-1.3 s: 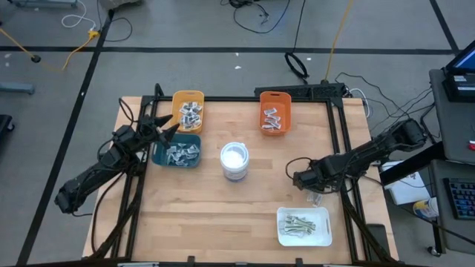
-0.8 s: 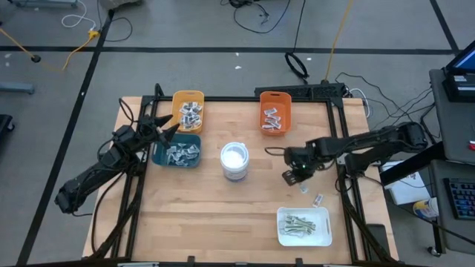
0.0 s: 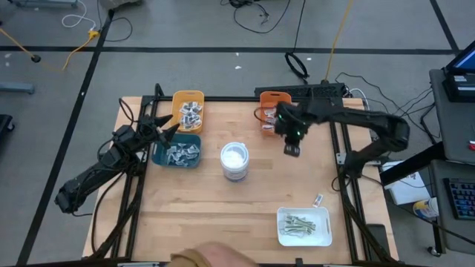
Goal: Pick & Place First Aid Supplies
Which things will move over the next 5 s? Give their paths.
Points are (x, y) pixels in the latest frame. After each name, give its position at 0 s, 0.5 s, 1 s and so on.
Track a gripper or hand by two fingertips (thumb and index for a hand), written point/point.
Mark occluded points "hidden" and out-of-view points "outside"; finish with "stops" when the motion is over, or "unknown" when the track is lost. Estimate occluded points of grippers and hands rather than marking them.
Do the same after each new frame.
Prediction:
robot's right gripper: (286, 144)/(286, 144) (276, 114)/(276, 114) (270, 111)/(270, 111) (271, 116)/(271, 114) (277, 108)/(285, 100) (285, 120)/(297, 120) (300, 153)/(313, 154) (312, 179)/(326, 181) (311, 197)/(324, 198) (311, 198)/(320, 198) (310, 194)/(311, 194)

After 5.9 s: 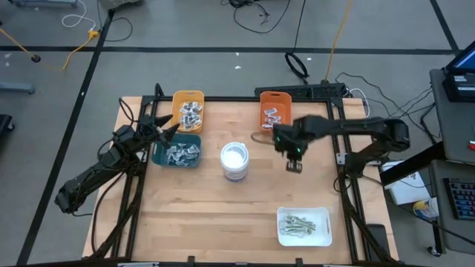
small white packet: (271, 120) hidden (271, 120) (271, 120) (271, 120) (271, 120) hidden (280, 145) (279, 141) (279, 136) (278, 133)
small white packet: hidden hidden hidden hidden hidden (277, 118) hidden (284, 140) (284, 136) (283, 132) (283, 129)
dark orange bin of packets: (275, 113) (275, 113) (275, 113) (275, 113) (275, 113) (275, 113) (280, 126) (286, 141) (285, 136) (284, 131) (283, 128)
human hand: outside outside (283, 266)/(312, 266) (267, 266)/(295, 266) (271, 266)/(300, 266) (278, 266)/(302, 266) outside outside outside outside outside
robot's right gripper: (291, 158)/(291, 158) (280, 124)/(280, 124) (277, 106)/(277, 106) (270, 111)/(270, 111) (273, 110)/(274, 107) (269, 114)/(277, 106) (275, 144)/(284, 137) (288, 149)/(293, 137) (289, 161)/(291, 149) (297, 173)/(295, 159) (302, 140)/(306, 126)

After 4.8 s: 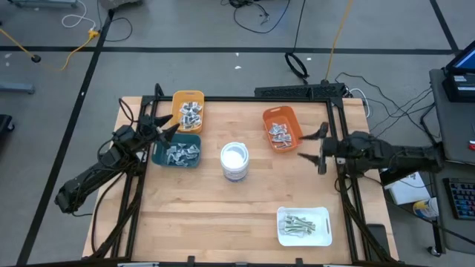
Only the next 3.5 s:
robot's right gripper: (299, 151)/(300, 137) (304, 133)/(310, 121) (312, 117)/(321, 109) stops

